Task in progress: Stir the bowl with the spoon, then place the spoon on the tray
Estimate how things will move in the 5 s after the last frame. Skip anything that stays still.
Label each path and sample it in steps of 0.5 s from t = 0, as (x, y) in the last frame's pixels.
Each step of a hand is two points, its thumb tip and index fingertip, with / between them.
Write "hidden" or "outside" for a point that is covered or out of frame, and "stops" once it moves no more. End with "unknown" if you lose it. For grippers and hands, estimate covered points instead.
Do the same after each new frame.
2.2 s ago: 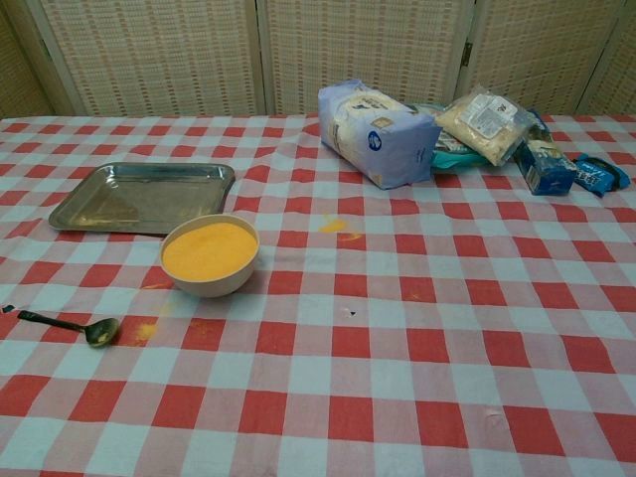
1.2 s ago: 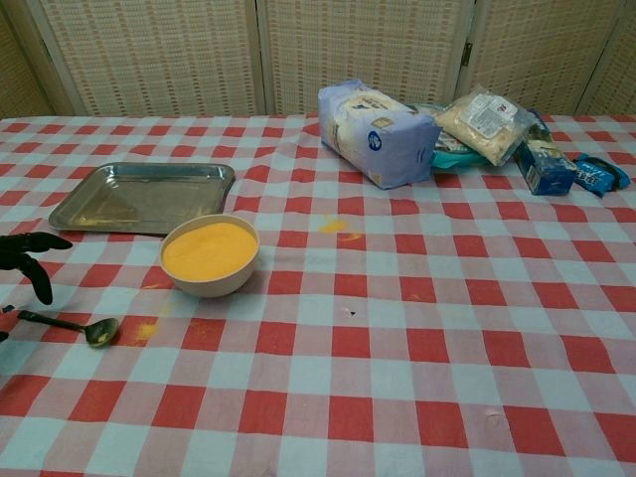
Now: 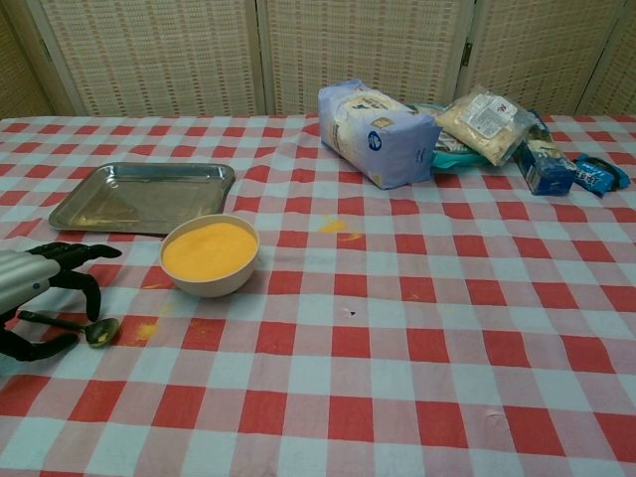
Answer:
metal spoon: (75, 327) (71, 328) (59, 323) (35, 269) (64, 213) (140, 207) (177, 226) (181, 244) (176, 247) (172, 247) (170, 247)
five-fingered robot hand: (77, 337)/(93, 319) (77, 335)/(84, 325) (72, 327)/(72, 319) (45, 273)/(42, 265) (72, 217)/(68, 210) (146, 211)/(144, 204) (180, 228)/(180, 221) (184, 243)/(187, 235) (171, 242)/(179, 230) (139, 245)/(153, 229) (105, 247)/(124, 227)

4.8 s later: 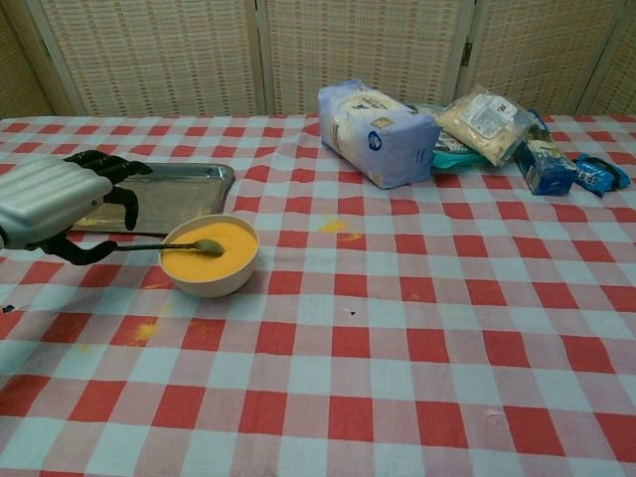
five-fingered robot hand: (115, 243)/(130, 229) (88, 252)/(115, 224) (40, 240)/(59, 212) (73, 236)/(84, 211) (118, 266)/(132, 217) (133, 270)/(140, 248) (124, 262)/(129, 243) (117, 256)/(119, 244) (110, 257)/(109, 249) (110, 255)/(108, 248) (115, 252)/(113, 245)

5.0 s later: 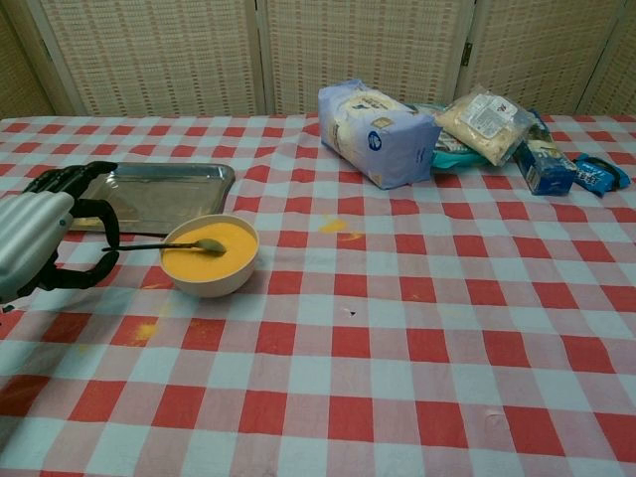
metal spoon: (172, 245) (177, 244) (177, 251) (164, 239) (170, 244) (172, 236) (178, 233) (189, 234) (173, 223) (135, 226) (151, 232)
five-fingered robot hand: (115, 252)/(113, 245) (118, 249)/(115, 242) (117, 255)/(114, 248) (100, 244)/(98, 238) (111, 237)/(111, 232) (115, 220)/(116, 214) (125, 217)/(125, 211) (145, 214)/(144, 208) (120, 203)/(121, 197) (79, 210)/(81, 203) (106, 217)/(106, 210)

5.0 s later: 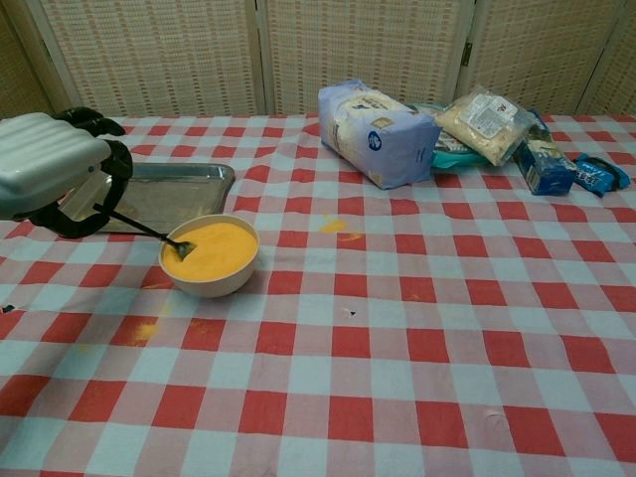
metal spoon: (151, 232) (168, 221) (179, 201) (189, 213) (175, 222) (155, 219) (148, 215) (151, 225) (165, 223) (188, 203) (191, 213)
five-fingered robot hand: (106, 217)/(106, 210) (134, 198)/(134, 190) (133, 181)/(132, 174) (143, 193)/(142, 186) (123, 203)/(124, 196) (103, 199)/(104, 191) (97, 194)/(98, 187) (104, 210)/(105, 202) (130, 203)/(129, 195) (148, 186)/(146, 178) (149, 201)/(147, 195)

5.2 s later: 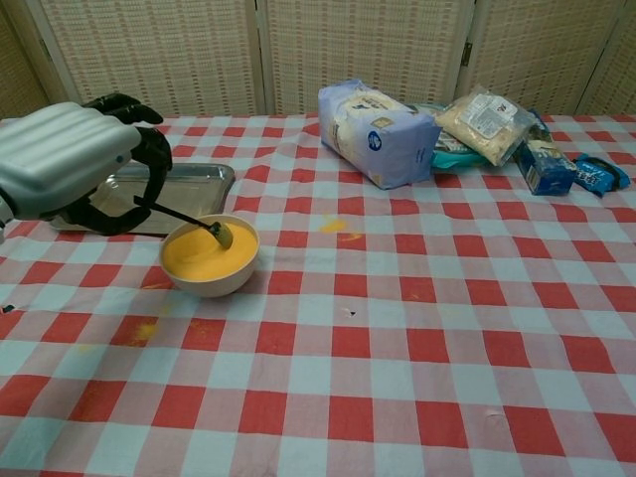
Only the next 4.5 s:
metal spoon: (190, 220) (158, 228) (146, 211) (140, 216) (153, 227) (174, 220) (156, 183) (124, 162) (140, 189) (165, 217)
five-fingered robot hand: (148, 210)/(146, 203) (105, 216)/(106, 207) (91, 194)/(91, 185) (88, 198)/(89, 190) (111, 217)/(113, 208) (132, 208)/(133, 200) (113, 171)/(112, 162) (84, 151)/(82, 143) (104, 169)/(107, 156) (126, 177)/(139, 153)

